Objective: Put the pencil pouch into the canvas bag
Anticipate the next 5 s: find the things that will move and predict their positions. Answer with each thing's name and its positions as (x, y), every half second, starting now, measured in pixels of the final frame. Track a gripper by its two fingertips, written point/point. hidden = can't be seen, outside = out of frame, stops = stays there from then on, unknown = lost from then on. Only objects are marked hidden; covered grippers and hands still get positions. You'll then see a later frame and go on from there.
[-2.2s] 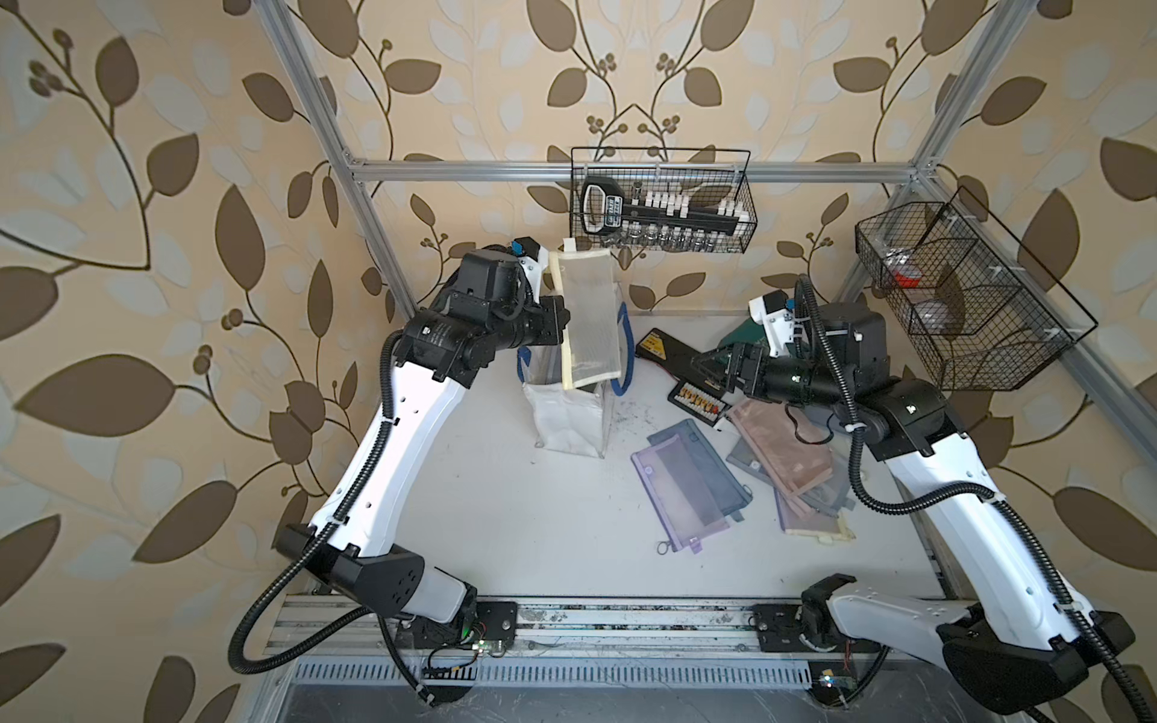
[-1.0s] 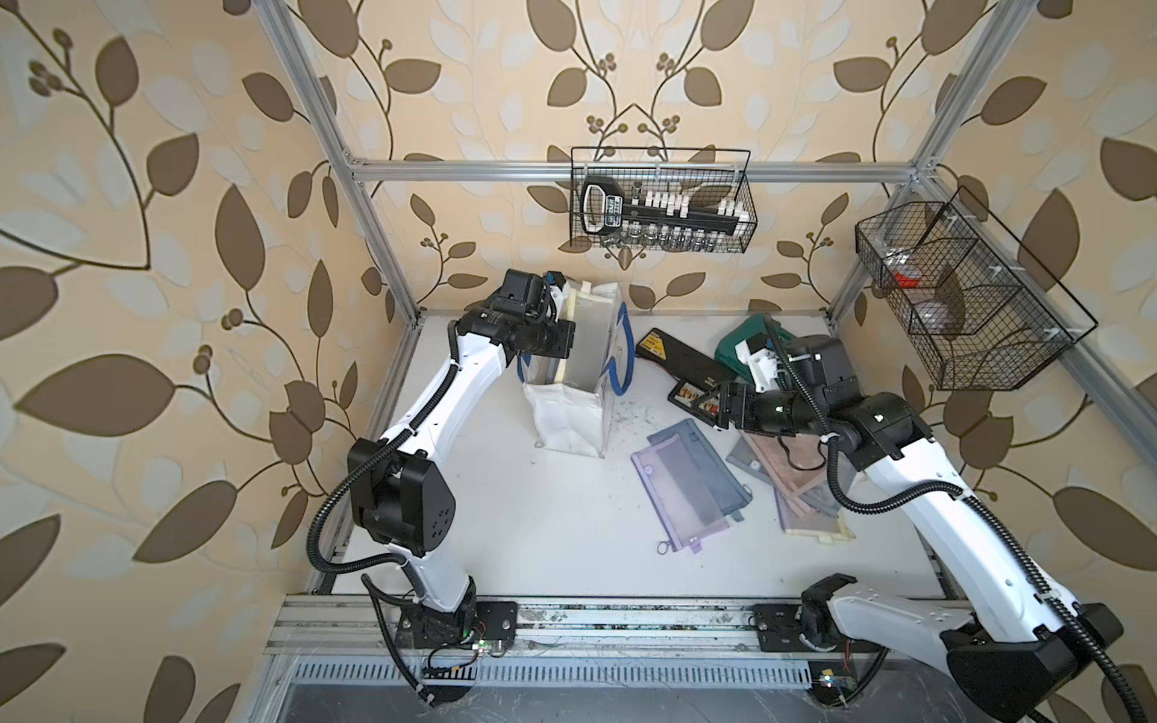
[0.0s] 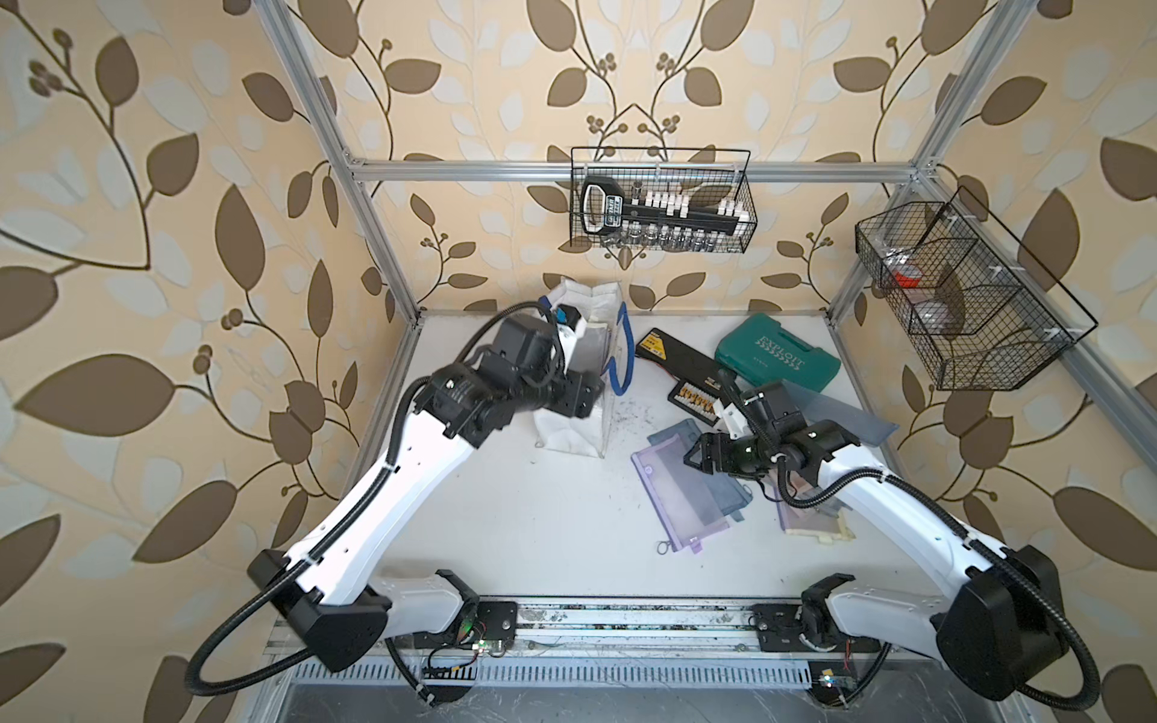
lavender mesh pouch: (680, 492) (680, 492) (679, 483) (678, 474) (675, 460) (660, 429) (645, 398) (628, 381) (631, 390) (613, 369) (571, 316)
robot's left gripper: (563, 376)/(601, 389) (601, 508)/(638, 517) (636, 517)/(669, 517) (654, 512)/(674, 512) (632, 485)/(672, 493) (582, 402)/(622, 408) (613, 375)/(635, 378) (593, 380)/(619, 386) (617, 382)/(622, 384) (584, 368)/(585, 368) (554, 308)/(555, 308)
robot's right gripper: (685, 460)/(716, 466) (676, 472)/(703, 475) (679, 484)/(698, 487) (682, 486)/(683, 486) (687, 442)/(688, 442) (674, 383)/(675, 382) (647, 392)/(647, 391) (652, 390)/(652, 389) (651, 398)/(651, 398) (684, 361)/(705, 363) (691, 418)/(728, 424)

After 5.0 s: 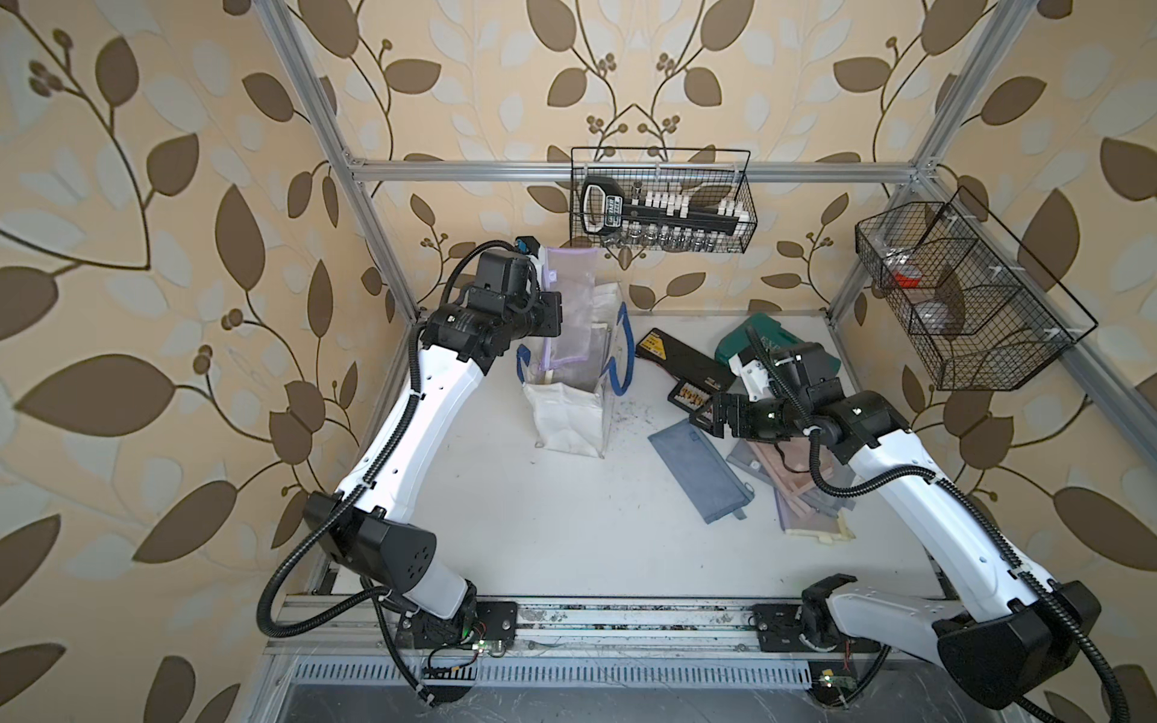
lavender mesh pouch: (571, 316) (580, 336) (578, 351) stops
blue mesh pouch: (700, 470) (700, 470) (700, 470) (700, 470) (700, 470) (694, 474) (678, 488) (669, 492) (671, 492) (681, 490) (685, 490)
robot's left gripper: (554, 308)/(555, 308) (566, 328)/(567, 328) (566, 347)/(581, 348) (545, 331)/(594, 343) (611, 470)/(657, 486) (635, 500)/(677, 505) (633, 505)/(674, 506) (634, 509)/(673, 509) (643, 506)/(679, 503) (655, 504)/(678, 501) (644, 507)/(671, 505)
robot's right gripper: (691, 418)/(728, 424) (698, 445)/(737, 448) (695, 447)/(732, 450) (700, 450)/(736, 454) (698, 454)/(730, 459) (697, 458)/(723, 465) (682, 478)/(706, 486) (680, 492)/(703, 502) (685, 503)/(705, 514) (682, 508)/(697, 517) (686, 483)/(707, 492)

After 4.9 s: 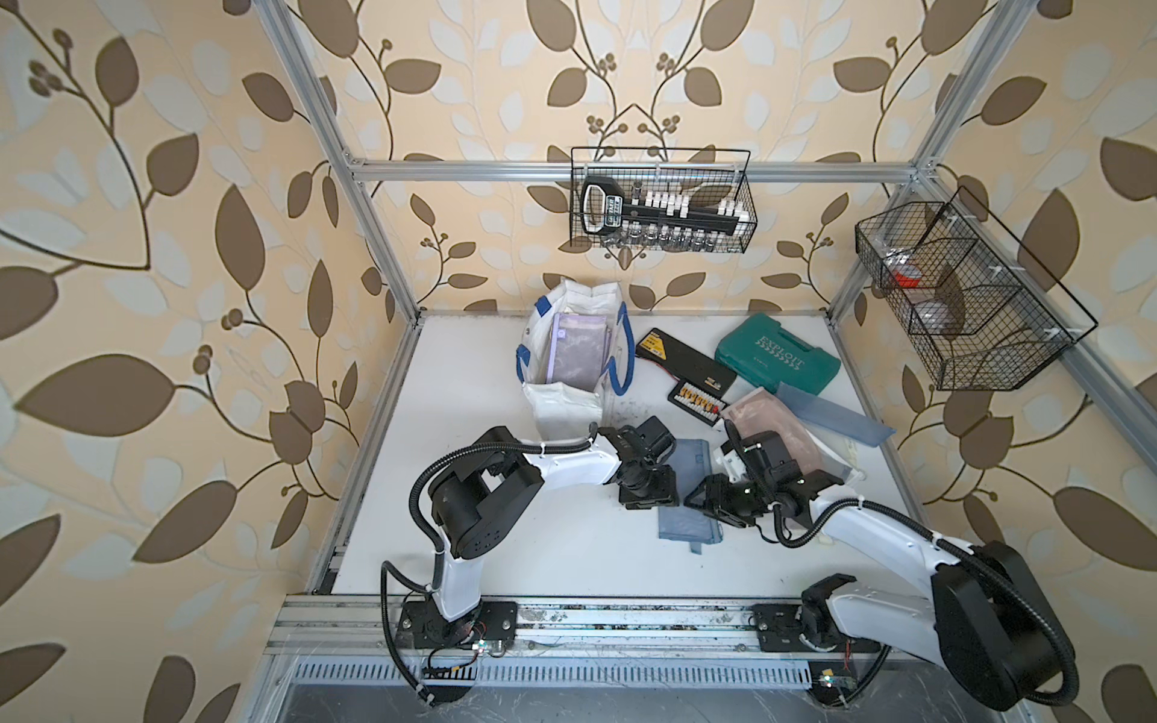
blue mesh pouch: (685, 490) (685, 490) (673, 492) (679, 492) (683, 490) (674, 454) (671, 441) (635, 351) (575, 310) (574, 326) (570, 344)
robot's left gripper: (651, 505)/(677, 503) (636, 510)/(665, 509) (644, 510)/(672, 507) (658, 505)/(678, 503) (654, 502)/(680, 502) (642, 449)/(675, 449) (669, 442)/(672, 441) (638, 366)/(638, 366) (572, 312)/(573, 312) (576, 332)/(576, 332) (549, 347)/(582, 341)
robot's right gripper: (685, 502)/(703, 511) (688, 495)/(714, 506) (674, 499)/(693, 508) (680, 510)/(692, 517) (689, 513)/(690, 513) (678, 479)/(679, 479) (672, 467)/(672, 467) (681, 422)/(703, 419) (738, 408)/(779, 421) (763, 432)/(806, 451) (767, 425)/(810, 445)

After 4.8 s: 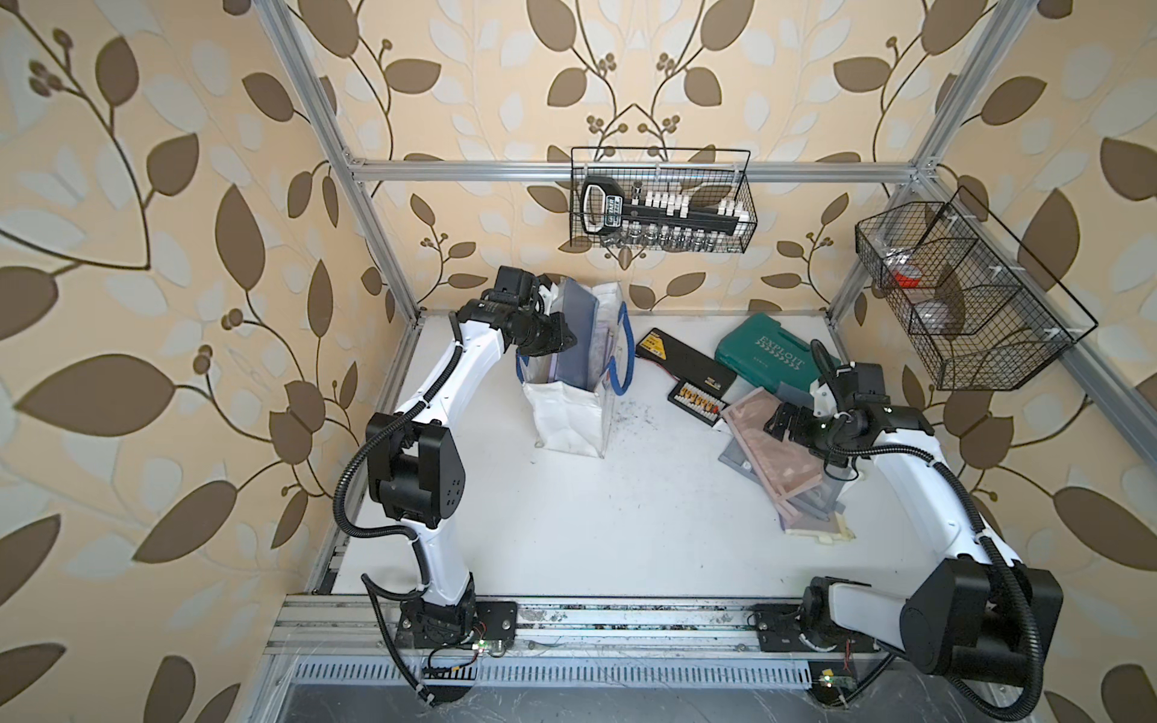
pink mesh pouch: (774, 445) (774, 445) (756, 451) (713, 474) (672, 506) (666, 517) (659, 523) (658, 502) (655, 451) (649, 414) (621, 381)
gray mesh pouch: (783, 474) (783, 474) (769, 476) (737, 484) (710, 492) (706, 489) stops
slate-blue mesh pouch: (833, 416) (833, 416) (818, 423) (791, 437) (781, 445) stops
white mesh pouch: (806, 445) (806, 445) (795, 449) (773, 458) (763, 465) stops
purple pouch with yellow edge: (808, 492) (808, 492) (795, 492) (770, 495) (756, 499) stops
robot's left gripper: (569, 342)/(576, 341) (533, 334)/(578, 333) (582, 379)/(624, 389) (578, 422)/(617, 426) (578, 484)/(616, 485) (602, 533)/(637, 530) (624, 522)/(647, 518) (625, 502)/(656, 499) (622, 464)/(663, 467) (631, 437)/(665, 439) (639, 417)/(640, 417)
robot's right gripper: (766, 427)/(809, 447) (770, 426)/(813, 445) (763, 448)/(799, 467) (697, 466)/(728, 483) (678, 476)/(712, 488) (674, 492)/(701, 498) (669, 518)/(688, 522) (676, 503)/(678, 503) (694, 441)/(695, 441) (681, 418)/(681, 417) (673, 420)/(678, 420)

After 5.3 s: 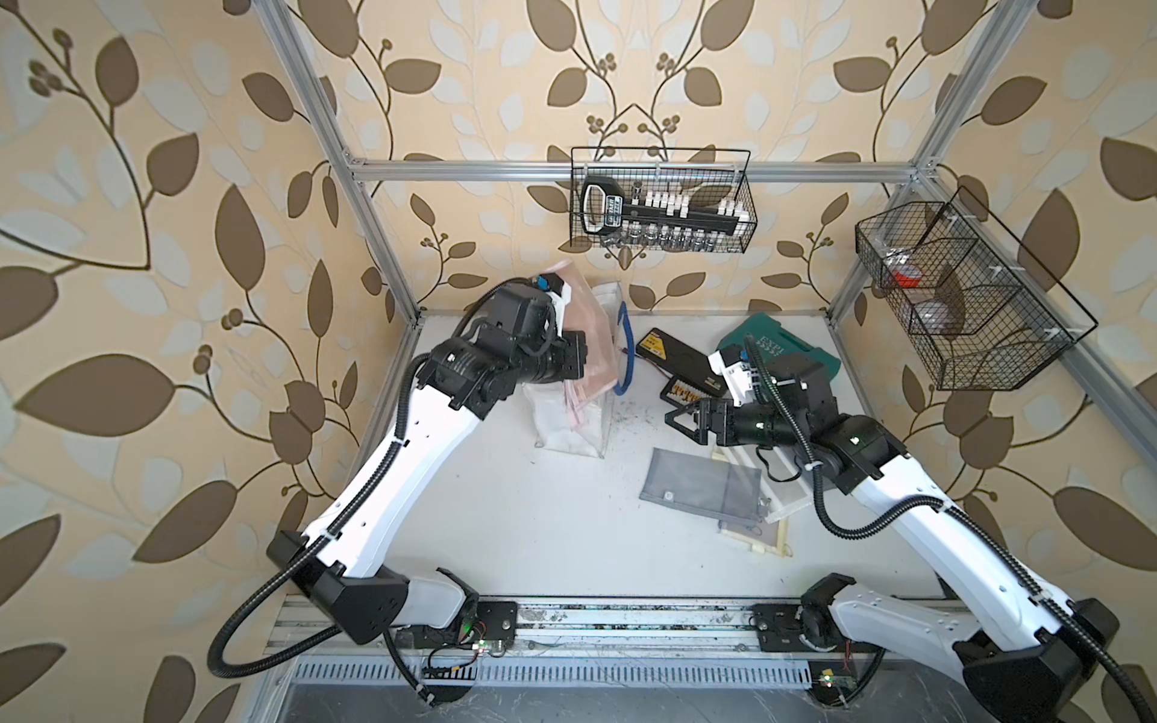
gray mesh pouch: (701, 486) (701, 486) (701, 486) (700, 492) (698, 501) (696, 515) (701, 522) (703, 534) (687, 479) (667, 432) (642, 403)
robot's left gripper: (585, 351)/(587, 351) (565, 327)/(566, 327) (579, 345)/(588, 347) (539, 327)/(583, 338) (576, 414)/(621, 436) (604, 533)/(649, 546) (635, 538)/(673, 536) (656, 530)/(680, 527) (616, 480)/(654, 482) (631, 440)/(662, 446) (637, 430)/(638, 430)
robot's right gripper: (667, 418)/(693, 419) (677, 446)/(717, 443) (686, 457)/(727, 455) (684, 465)/(722, 462) (685, 477)/(719, 474) (683, 488)/(717, 488) (682, 498)/(711, 501) (689, 509)/(692, 510) (668, 438)/(669, 438) (651, 391)/(652, 391) (661, 366)/(668, 371)

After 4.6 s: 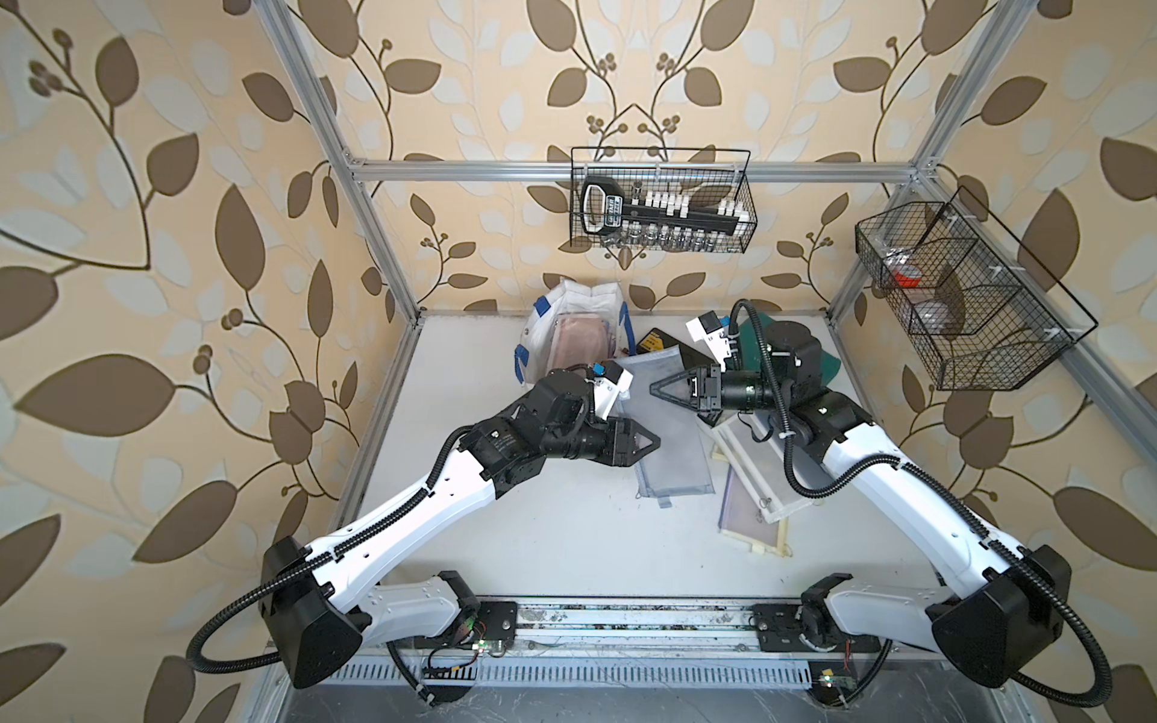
gray mesh pouch: (663, 423) (636, 398) (573, 309) (571, 325) stops
slate-blue mesh pouch: (785, 446) (785, 446) (785, 446) (785, 446) (785, 446) (782, 438) (779, 427) (737, 405) (656, 374) (635, 369) (631, 367)
robot's left gripper: (641, 439)/(659, 442) (627, 417)/(628, 417) (567, 329)/(568, 329) (568, 335)/(569, 335) (562, 348)/(582, 354) (541, 344)/(582, 352) (557, 371)/(592, 375) (602, 409)/(636, 410) (619, 396)/(647, 394) (609, 391)/(631, 384) (616, 367)/(623, 363)
robot's right gripper: (651, 389)/(652, 389) (660, 354)/(674, 362) (719, 373)/(761, 381) (754, 416)/(800, 426) (758, 433)/(796, 445) (765, 440)/(790, 447) (779, 438)/(780, 438) (760, 392)/(762, 392) (668, 375)/(669, 375) (641, 365)/(642, 365) (637, 370)/(638, 370)

